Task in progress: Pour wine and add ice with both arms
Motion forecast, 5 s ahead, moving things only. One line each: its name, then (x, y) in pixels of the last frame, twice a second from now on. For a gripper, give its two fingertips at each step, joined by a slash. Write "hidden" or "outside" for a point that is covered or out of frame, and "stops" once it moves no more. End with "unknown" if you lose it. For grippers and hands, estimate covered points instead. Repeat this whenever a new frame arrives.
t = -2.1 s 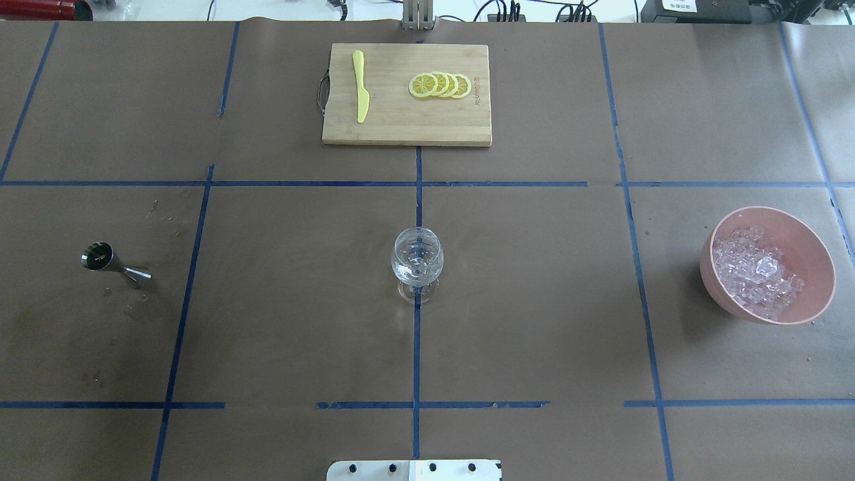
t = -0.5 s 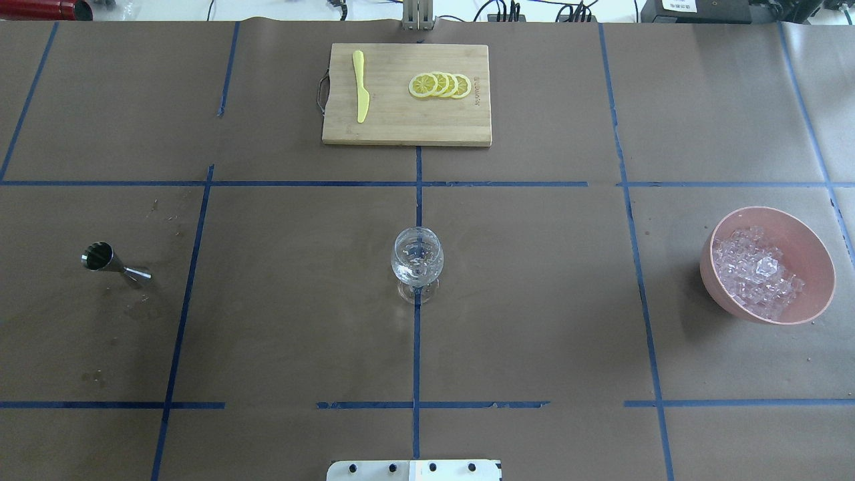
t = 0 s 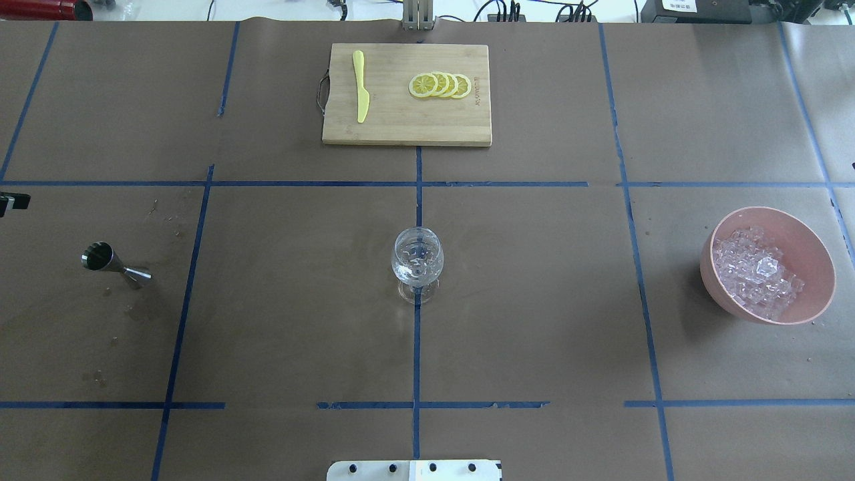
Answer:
robot's left gripper: outside/(27, 205) outside/(33, 261) outside/(25, 311) (23, 282)/(55, 312) (54, 287)/(95, 309) (73, 281)/(118, 298) (90, 270)/(138, 283) (101, 265)/(149, 277) (105, 263)/(146, 273) (105, 260)/(144, 268) (103, 256)/(141, 263)

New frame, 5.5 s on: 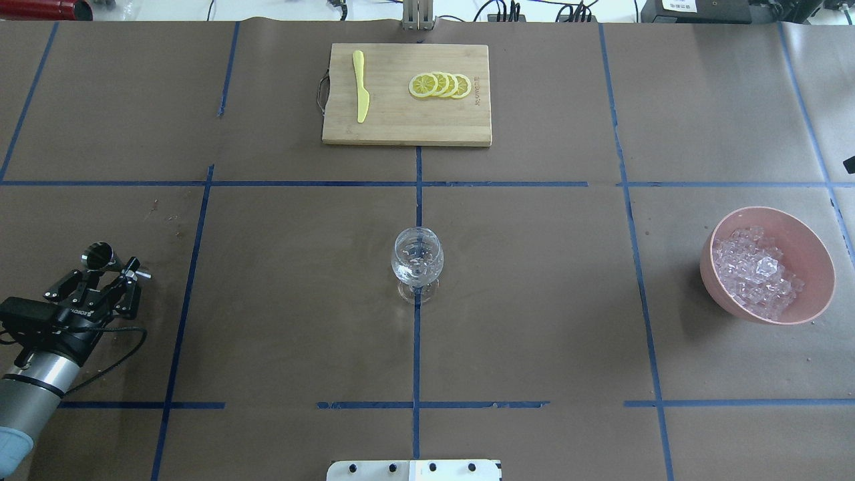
steel jigger: (115, 265) (113, 262) (117, 258) (142, 251) (208, 241) (274, 231) (315, 226) (343, 235) (367, 242) (383, 243) (383, 239)
robot's left gripper: (111, 255)/(139, 261) (122, 256)/(134, 258) (125, 254)/(137, 256) (143, 246)/(154, 248) (208, 233)/(220, 237) (284, 222)/(297, 228) (314, 219)/(327, 226) (341, 226)/(354, 234) (358, 229)/(370, 237) (372, 230)/(381, 239) (376, 227)/(385, 237)

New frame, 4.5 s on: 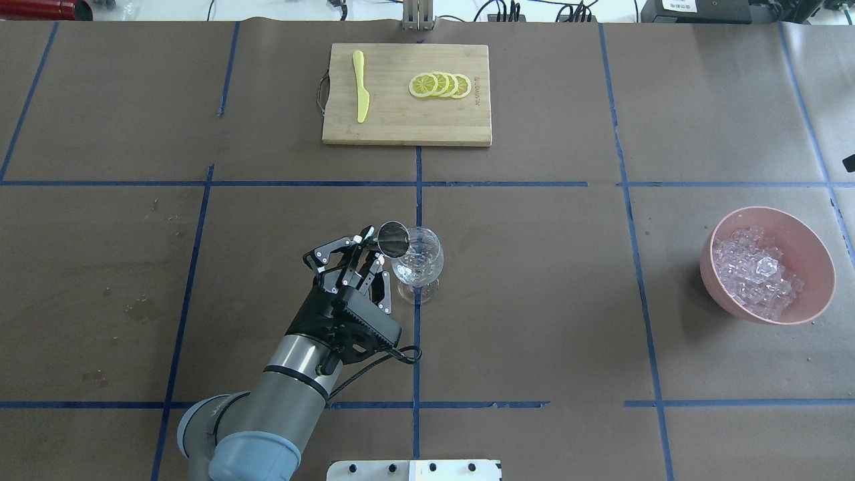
steel jigger: (383, 243) (383, 239) (383, 234) (382, 228) (382, 224) (372, 220) (355, 216) (313, 224) (210, 242) (138, 254) (126, 263)
robot's left gripper: (372, 230)/(381, 239) (376, 227)/(384, 237) (378, 222)/(383, 232) (378, 210)/(382, 220) (381, 210)/(383, 221) (379, 201)/(380, 213) (369, 197)/(373, 209) (314, 220)/(324, 229) (199, 242)/(210, 247) (145, 249)/(157, 253) (138, 261)/(149, 264)
robot's right gripper: (850, 171)/outside (850, 171)/outside (850, 171)/outside (850, 171)/outside (850, 171)/outside (848, 170)/outside (840, 170)/outside (835, 165)/outside stops

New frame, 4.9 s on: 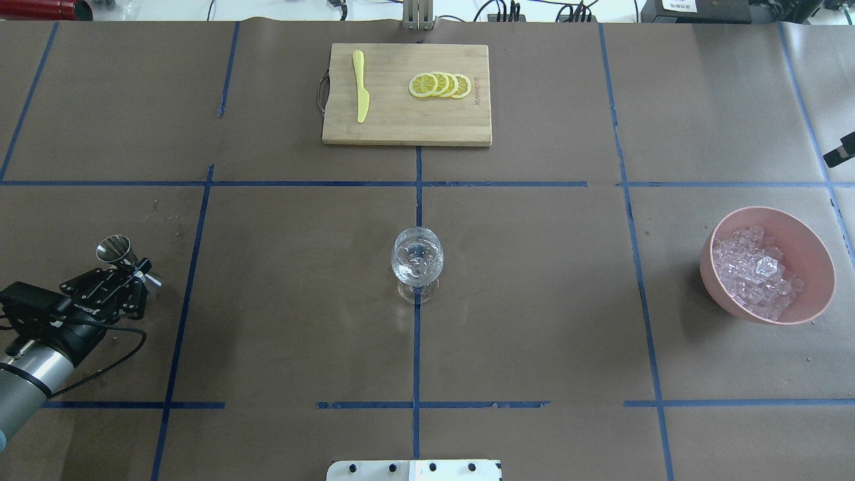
steel jigger: (127, 262) (120, 266) (110, 262) (108, 264) (111, 268) (113, 271) (114, 272) stops
robot's left gripper: (139, 259)/(149, 262) (132, 263)/(143, 265) (122, 258)/(132, 260) (120, 259)/(130, 261) (123, 263)/(133, 266) (125, 266)/(135, 268) (124, 266)/(137, 269) (122, 267)/(139, 270) (104, 269)/(147, 279) (89, 283)/(133, 297) (45, 312)/(88, 332)

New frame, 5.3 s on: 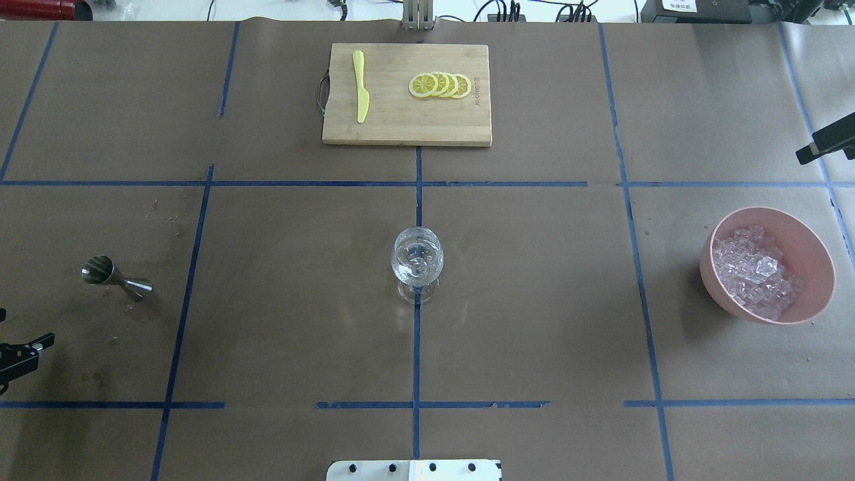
clear ice cube: (765, 266) (765, 266) (765, 266) (765, 266) (765, 266) (764, 267) (758, 263) (657, 230) (530, 210) (428, 213) (408, 220)
robot's left gripper: (6, 313)/(50, 337) outside/(8, 305) outside outside outside outside outside outside outside outside outside
robot's right gripper: (800, 163)/(844, 159) (749, 181)/(799, 177) (748, 222)/(798, 220) (744, 245)/(796, 257) (744, 257)/(794, 271) (752, 263)/(769, 269) (749, 258)/(762, 262) (677, 212)/(689, 218) (521, 197)/(532, 206) (408, 198)/(420, 208) (406, 204)/(418, 214)

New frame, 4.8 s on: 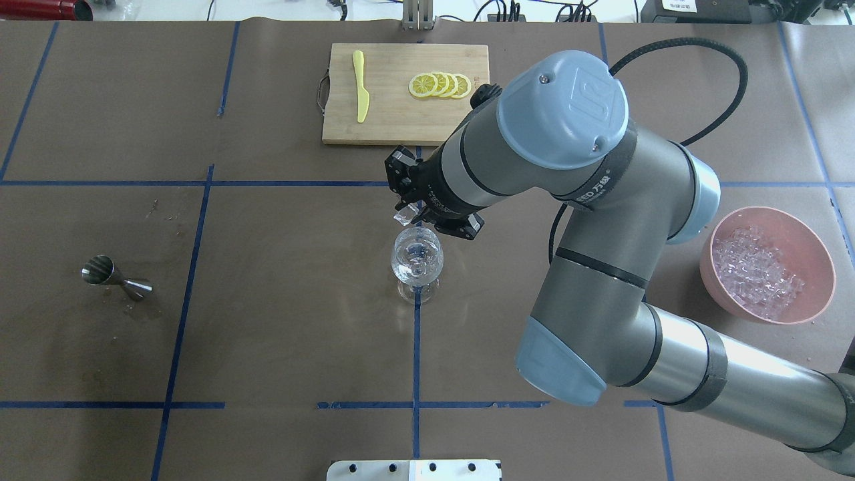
clear ice cube: (406, 215) (410, 226) (415, 235) (418, 253) stops
robot's right gripper: (403, 201)/(414, 211) (406, 211)/(417, 222) (405, 217)/(422, 232) (407, 200)/(453, 242) (523, 173)/(572, 214) (717, 157)/(771, 181) outside outside outside outside outside

